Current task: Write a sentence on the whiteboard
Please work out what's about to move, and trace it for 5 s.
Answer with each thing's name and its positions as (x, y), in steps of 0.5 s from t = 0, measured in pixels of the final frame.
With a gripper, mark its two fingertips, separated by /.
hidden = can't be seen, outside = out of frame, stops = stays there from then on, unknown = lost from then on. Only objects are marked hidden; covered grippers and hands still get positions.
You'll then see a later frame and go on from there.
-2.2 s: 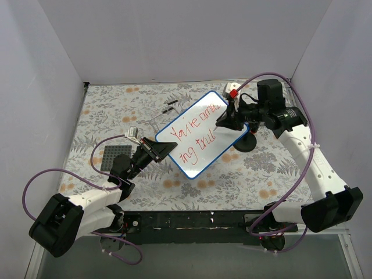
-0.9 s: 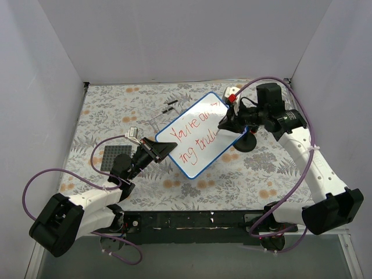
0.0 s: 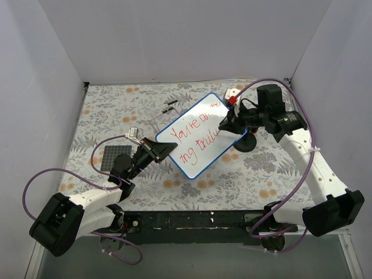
blue-framed whiteboard: (201, 135) (201, 136) (201, 136) (201, 135) (201, 138) (199, 140) (192, 126) (173, 107) (165, 100) (164, 103) (165, 108)
white marker pen: (225, 124) (227, 132) (227, 136) (222, 121) (241, 110) (245, 113) (248, 121) (246, 128) stops
robot's left gripper: (177, 143)/(177, 143) (177, 143)/(177, 143) (177, 143)/(177, 143) (176, 143)/(176, 142) (177, 143)/(177, 143) (177, 143)/(178, 143) (173, 133)/(174, 134) (157, 110)/(158, 110) (147, 105)/(148, 105) (146, 107)/(146, 108) (148, 114)/(148, 114)
robot's right gripper: (219, 126)/(219, 125) (220, 135)/(221, 133) (220, 139)/(220, 137) (215, 123)/(215, 121) (233, 110)/(233, 109) (238, 113)/(238, 111) (239, 122)/(239, 120) (239, 130)/(239, 128) (237, 132)/(237, 130) stops

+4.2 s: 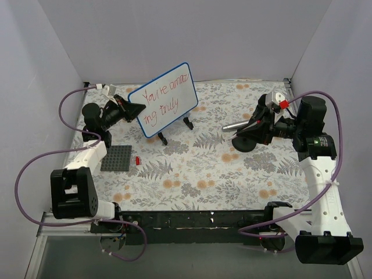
blue-framed whiteboard: (163, 100) (164, 105) (166, 110) (166, 112) (167, 110) (167, 108) (167, 110) stops
robot's left gripper: (145, 105)/(145, 105) (147, 110)/(147, 111) (148, 113)/(148, 113) (146, 113)/(147, 113) (146, 111)/(147, 111) (147, 106)/(147, 106) (147, 113)/(148, 113) (144, 114)/(146, 115) (136, 114)/(144, 117) (118, 114)/(129, 110) (127, 143)/(141, 133)

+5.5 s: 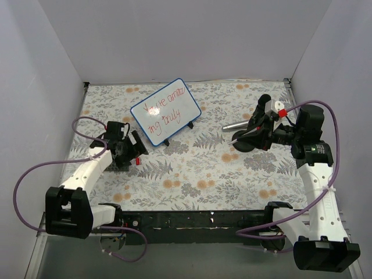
white marker pen: (243, 137) (243, 137) (242, 137) (241, 137) (238, 138) (227, 142) (221, 142) (220, 143) stops
red marker cap: (138, 160) (138, 161) (137, 161) (143, 162) (159, 164) (175, 165) (178, 167) stops
robot's left gripper: (131, 164)/(147, 153) (134, 160)/(143, 156) (134, 163)/(138, 161) (138, 162)/(140, 161) (158, 164)/(161, 164) (176, 166)/(178, 167) (177, 168)/(179, 169) (173, 167)/(179, 169) (161, 150)/(180, 152) (157, 144)/(177, 151) (161, 151)/(179, 161)
robot's right gripper: (237, 137)/(237, 135) (236, 137)/(237, 136) (236, 137)/(237, 136) (236, 137)/(236, 136) (232, 139)/(232, 137) (219, 144)/(219, 143) (215, 144)/(215, 143) (214, 145)/(214, 143) (216, 146)/(216, 145) (218, 147)/(218, 145) (214, 147)/(214, 145)

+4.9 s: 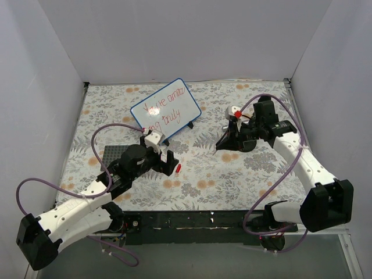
white marker pen: (221, 144) (217, 149) (215, 151) (214, 152) (214, 152) (214, 152) (213, 154) (209, 157) (205, 155) stops
red marker cap: (178, 168) (178, 168) (178, 168) hidden hidden hidden hidden (185, 172) (189, 174) stops
robot's left gripper: (160, 150)/(178, 160) (161, 154)/(179, 160) (162, 170)/(179, 171) (168, 171)/(181, 171) (173, 168)/(180, 169) (177, 167)/(179, 168) (176, 168)/(178, 168) (185, 171)/(187, 173) (189, 174)/(191, 176) stops
robot's right gripper: (215, 147)/(215, 145) (211, 151)/(211, 150) (209, 155)/(209, 154) (208, 155)/(208, 153) (208, 154)/(208, 153) (208, 154)/(208, 153) (207, 157)/(207, 156) (203, 159)/(203, 159) (199, 157)/(200, 156) (198, 159)/(198, 159) (197, 159)/(198, 159)

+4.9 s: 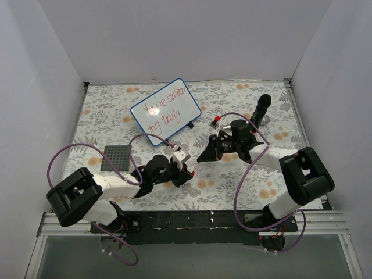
white marker pen: (203, 157) (202, 158) (201, 159) (201, 161) (200, 161) (199, 164) (199, 166) stops
robot's left gripper: (191, 175)/(193, 176) (190, 176)/(192, 178) (191, 175)/(192, 177) (191, 173)/(193, 175) (193, 171)/(194, 172) (185, 162)/(196, 170) (184, 176)/(194, 186) (192, 182)/(197, 188) (196, 182)/(197, 183) (194, 180)/(194, 181) (192, 177)/(194, 180)
robot's right gripper: (197, 159)/(198, 159) (197, 160)/(197, 159) (196, 161)/(196, 161) (195, 163)/(195, 163) (194, 164)/(195, 163) (194, 167)/(194, 166) (194, 169)/(194, 169) (194, 170)/(194, 170) (194, 170)/(194, 169) (189, 170)/(189, 169) (188, 170)/(187, 169)

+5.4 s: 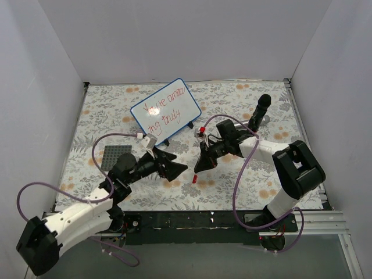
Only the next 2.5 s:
robot's left gripper: (176, 156)/(187, 165) (149, 145)/(169, 149) (138, 145)/(159, 149) (135, 144)/(156, 148) stops
robot's right gripper: (194, 170)/(194, 170) (201, 167)/(205, 158) (215, 150)/(218, 134) (247, 142)/(263, 127) (267, 136)/(288, 135) (266, 140)/(287, 141)

